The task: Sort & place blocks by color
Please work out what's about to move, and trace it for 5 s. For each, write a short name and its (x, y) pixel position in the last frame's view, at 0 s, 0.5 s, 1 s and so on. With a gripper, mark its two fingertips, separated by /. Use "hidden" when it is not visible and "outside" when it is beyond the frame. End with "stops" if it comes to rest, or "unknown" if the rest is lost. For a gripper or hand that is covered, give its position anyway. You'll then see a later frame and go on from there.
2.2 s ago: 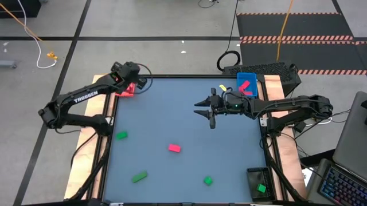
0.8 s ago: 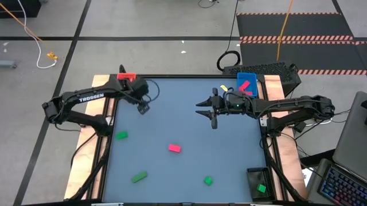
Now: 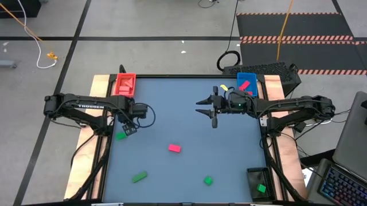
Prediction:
short green block: (122, 136) (122, 136) (122, 136) (122, 136) (122, 136) (122, 136) hidden (183, 114) (189, 103) (193, 96) (196, 102)
robot's left gripper: (124, 118)/(128, 126) (122, 124)/(125, 132) (119, 129)/(122, 138) (125, 129)/(127, 138) (119, 131)/(122, 140) (120, 134)/(121, 138) (135, 129)/(136, 134) (172, 118)/(172, 122) (192, 101)/(192, 106) (196, 92)/(196, 97) (198, 101)/(198, 106)
robot's right gripper: (196, 109)/(196, 104) (196, 109)/(196, 104) (196, 109)/(196, 104) (196, 110)/(196, 104) (196, 109)/(196, 104) (196, 109)/(196, 104) (196, 109)/(196, 104) (207, 109)/(207, 103) (212, 94)/(214, 90) (202, 98)/(207, 88) (196, 107)/(200, 94)

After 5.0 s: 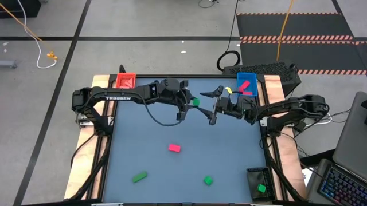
short green block: (196, 102) (197, 103) (198, 103) (203, 112) (214, 136) (231, 158) (257, 177) stops
robot's left gripper: (198, 101)/(198, 106) (200, 101)/(199, 106) (200, 102)/(200, 108) (197, 98)/(197, 109) (182, 89)/(184, 102) (181, 91)/(182, 101) (181, 93)/(182, 102) (180, 93)/(181, 102) (180, 93)/(181, 102) (180, 95)/(181, 104) (173, 110)/(173, 119)
robot's right gripper: (196, 107)/(200, 94) (196, 109)/(199, 96) (197, 109)/(198, 100) (197, 107)/(198, 101) (206, 133)/(205, 129) (227, 163)/(226, 160) (251, 179)/(254, 177) (256, 181)/(262, 178) (251, 181)/(257, 177) (230, 166)/(230, 159) (214, 160)/(213, 149)

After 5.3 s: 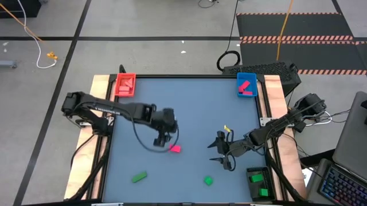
pink rectangular block: (174, 148) (175, 147) (176, 147) (177, 146) (183, 142) (190, 139) (194, 136) (194, 134) (200, 118) (224, 92) hidden
robot's left gripper: (175, 127)/(173, 136) (176, 138)/(174, 147) (176, 145)/(174, 153) (179, 145)/(178, 149) (189, 139)/(188, 144) (196, 136)/(195, 141) (196, 135)/(196, 140) (196, 133)/(196, 141) (188, 108)/(193, 121) (181, 101)/(185, 112) (180, 103)/(185, 114)
robot's right gripper: (209, 159)/(208, 148) (209, 159)/(208, 148) (209, 158)/(208, 147) (208, 156)/(207, 145) (201, 146)/(202, 135) (195, 144)/(196, 132) (195, 142)/(196, 134) (195, 138)/(195, 133) (199, 121)/(201, 116) (220, 91)/(224, 88) (241, 81)/(246, 79)

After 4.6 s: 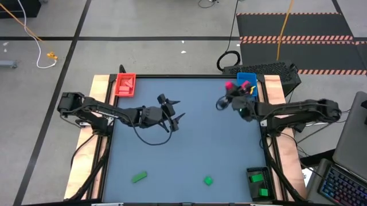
pink rectangular block: (229, 86) hidden hidden hidden (243, 88) (240, 89) (236, 90) hidden (238, 87) stops
robot's right gripper: (226, 86)/(230, 84) (243, 82)/(247, 80) (243, 82)/(253, 79) (230, 90)/(238, 86) (236, 94)/(243, 91) (235, 91)/(242, 88) (229, 95)/(235, 91) (220, 96)/(225, 92) (231, 89)/(238, 87) (236, 83)/(244, 81) (236, 89)/(243, 86)

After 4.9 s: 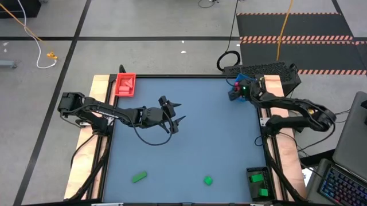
pink rectangular block: (239, 86) (241, 88) (242, 89) (243, 90) (244, 89) (244, 90) (244, 90) (244, 91) (244, 93) stops
blue bin: (243, 87) (244, 89) (245, 89) (246, 90) (247, 90) (247, 90) (247, 91) (247, 91) (246, 93) stops
robot's right gripper: (234, 87)/(241, 85) (236, 89)/(243, 86) (238, 86)/(245, 84) (241, 93)/(248, 90) (234, 88)/(240, 86) (241, 92)/(248, 90) (254, 90)/(260, 90) (255, 95)/(259, 95) (252, 89)/(255, 89) (231, 98)/(233, 96) (230, 111)/(230, 111)

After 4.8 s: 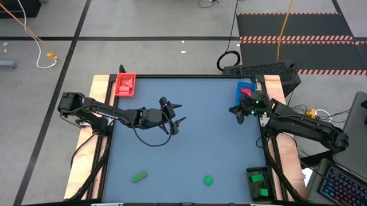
pink rectangular block: (245, 94) (245, 94) (245, 94) (246, 88) stops
blue bin: (246, 94) (246, 94) (246, 94) (247, 88) (247, 85) stops
small pink block: (246, 90) (246, 90) (246, 89) (246, 84) (246, 81) stops
robot's left gripper: (182, 106)/(187, 117) (182, 106)/(187, 117) (182, 106)/(187, 117) (182, 106)/(186, 117) (182, 106)/(186, 117) (180, 110)/(183, 121) (162, 132)/(163, 143) (150, 151)/(152, 162) (142, 165)/(145, 175) (140, 172)/(143, 182) (139, 171)/(140, 176)
robot's right gripper: (229, 109)/(230, 108) (236, 109)/(236, 109) (244, 107)/(244, 107) (246, 97)/(246, 97) (250, 95)/(250, 95) (243, 96)/(243, 96) (222, 108)/(222, 108) (219, 120)/(217, 117) (216, 138)/(212, 129) (207, 143)/(203, 134) (205, 138)/(202, 128)

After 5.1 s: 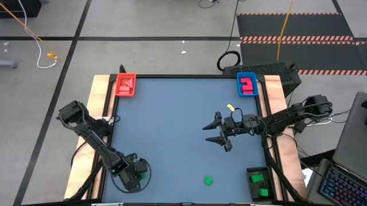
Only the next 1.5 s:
long green block: (139, 177) (155, 160) (170, 142) (179, 132)
robot's left gripper: (140, 172)/(140, 175) (153, 152)/(153, 156) (173, 130)/(174, 135) (185, 134)/(185, 139)
robot's right gripper: (205, 138)/(202, 128) (205, 138)/(202, 128) (207, 139)/(203, 129) (194, 133)/(194, 124)

